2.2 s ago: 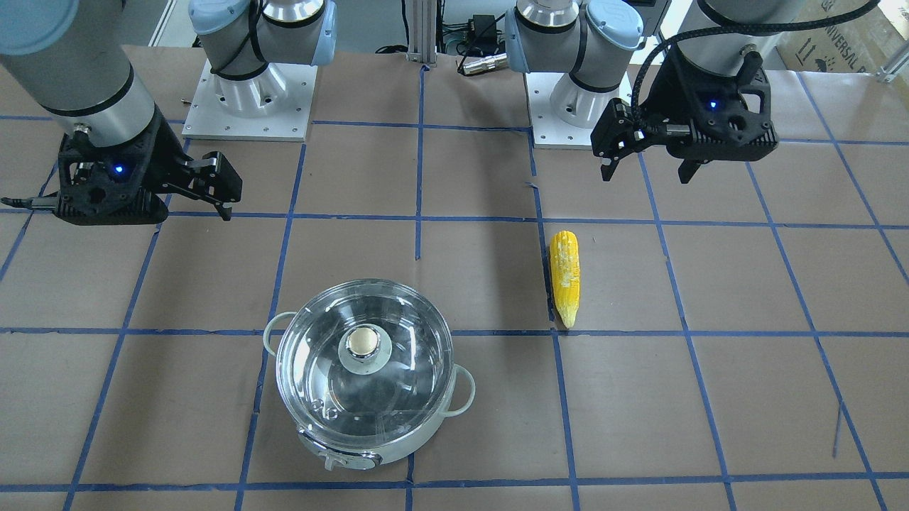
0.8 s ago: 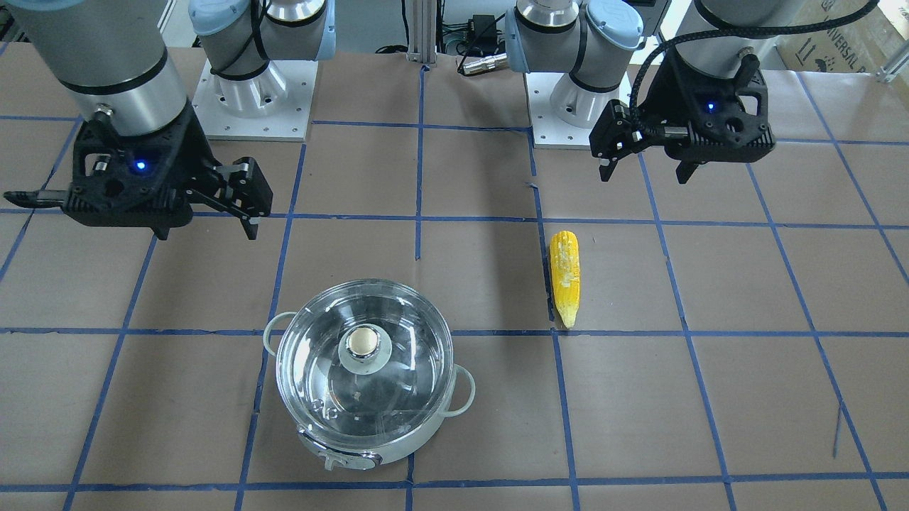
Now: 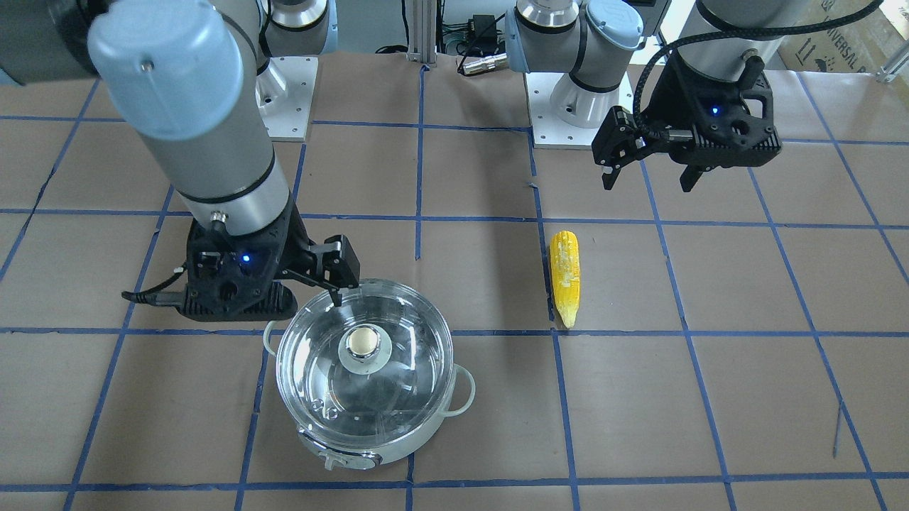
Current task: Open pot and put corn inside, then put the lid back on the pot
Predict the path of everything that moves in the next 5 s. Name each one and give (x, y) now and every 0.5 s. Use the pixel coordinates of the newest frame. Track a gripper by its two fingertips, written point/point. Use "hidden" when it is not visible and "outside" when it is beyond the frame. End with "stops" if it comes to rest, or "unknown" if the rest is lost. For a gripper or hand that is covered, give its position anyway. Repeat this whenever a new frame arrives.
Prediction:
glass pot lid with knob: (364, 355) (364, 355) (364, 355) (364, 355) (364, 355) (363, 354) (361, 354) (357, 349) (352, 343) (309, 320) (233, 282)
robot's left gripper: (680, 186)/(609, 185) (680, 187)/(609, 185) (681, 188)/(610, 186) (681, 188)/(610, 187) (680, 188)/(609, 187) (680, 189)/(609, 188) (680, 189)/(609, 188) (680, 188)/(609, 187) (658, 227)/(594, 224) (628, 244)/(573, 240) (604, 256)/(555, 252)
robot's right gripper: (336, 298)/(259, 300) (361, 329)/(289, 330) (393, 342)/(324, 346) (395, 347)/(329, 351) (394, 350)/(333, 354) (384, 354)/(343, 357) (379, 350)/(343, 352) (376, 340)/(340, 341) (371, 333)/(334, 334) (326, 303)/(285, 302) (256, 267)/(210, 264)

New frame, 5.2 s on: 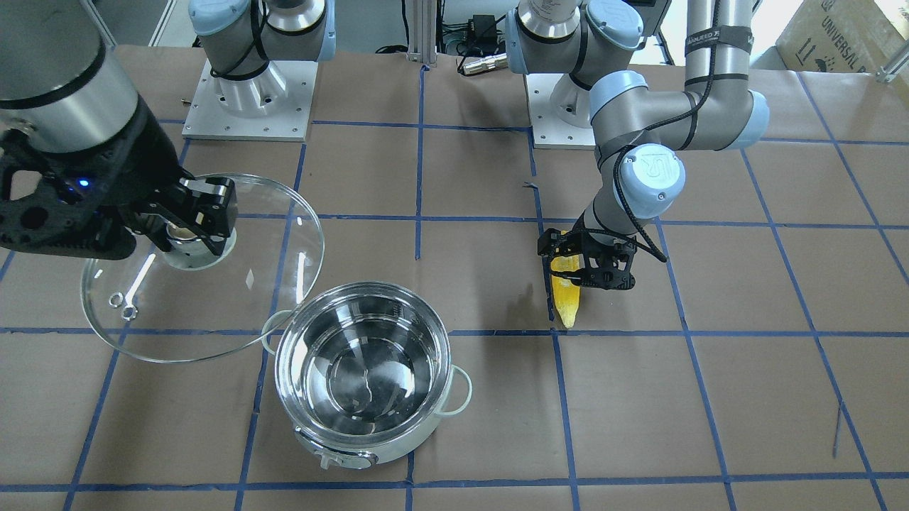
glass pot lid with knob: (203, 267) (198, 245) (194, 222) (191, 206) (192, 205) (189, 205) (178, 206) (166, 207) (163, 207) (182, 211) (206, 215)
yellow corn cob: (565, 278) (565, 278) (565, 278) (557, 286) (525, 317) (488, 341) (443, 354) (398, 367) (381, 372) stops
robot's left gripper: (598, 262)/(551, 258) (588, 266)/(543, 263) (580, 273)/(547, 271) (575, 284)/(561, 283) (558, 300)/(541, 298) (466, 329)/(447, 328) (406, 351)/(387, 351) (387, 353)/(371, 353) (404, 354)/(355, 354) (438, 343)/(372, 344) (546, 289)/(476, 286)
robot's right gripper: (226, 252)/(180, 249) (176, 217)/(132, 213) (196, 198)/(155, 194) (206, 188)/(167, 185) (208, 190)/(168, 187) (202, 192)/(163, 189) (179, 194)/(140, 190) (172, 193)/(134, 189) (173, 193)/(134, 188) (175, 189)/(136, 185) (251, 216)/(211, 213)

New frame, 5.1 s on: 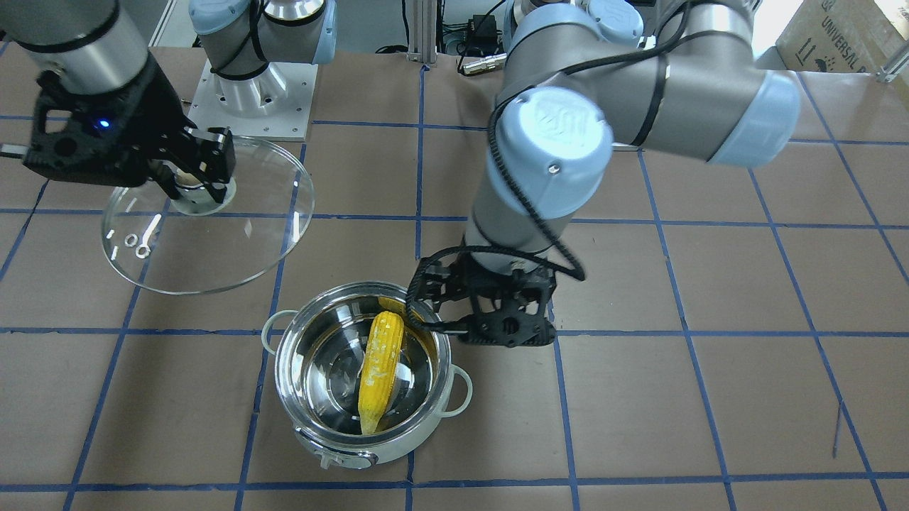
glass pot lid with knob: (209, 216) (310, 287) (350, 322) (355, 334) (358, 341) stops
robot's left gripper: (560, 279)/(490, 276) (650, 187)/(579, 181) (661, 181)/(589, 174) (667, 180)/(594, 173) (672, 178)/(600, 170) stops
robot's right gripper: (265, 223)/(225, 220) (345, 284)/(307, 283) (375, 316)/(339, 316) (379, 325)/(344, 327) (380, 331)/(345, 332) (382, 340)/(347, 341) stops

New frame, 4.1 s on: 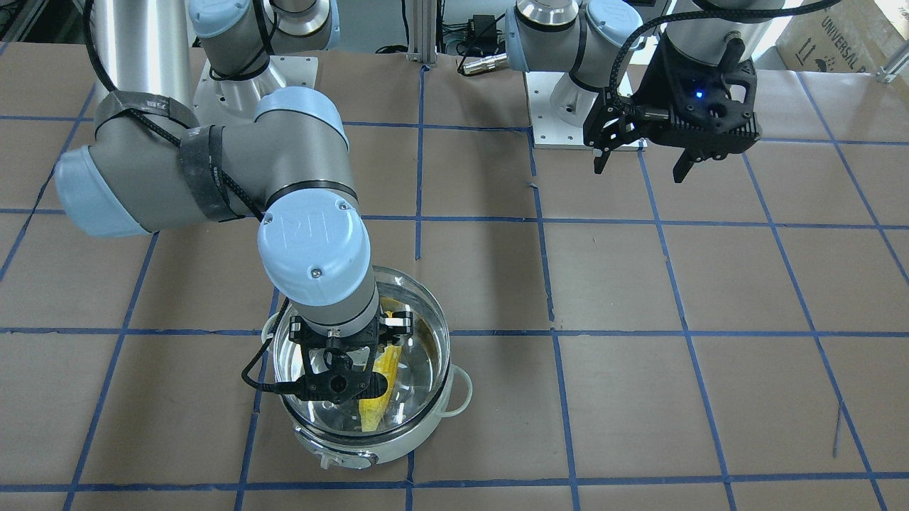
robot's right gripper: (380, 346)/(343, 348) (380, 346)/(345, 348) (380, 346)/(345, 347) (380, 346)/(345, 348) (380, 348)/(346, 349) (381, 350)/(346, 352) (382, 354)/(345, 355) (388, 356)/(334, 359) (363, 344)/(296, 346) (272, 304)/(186, 302) (212, 238)/(127, 233)

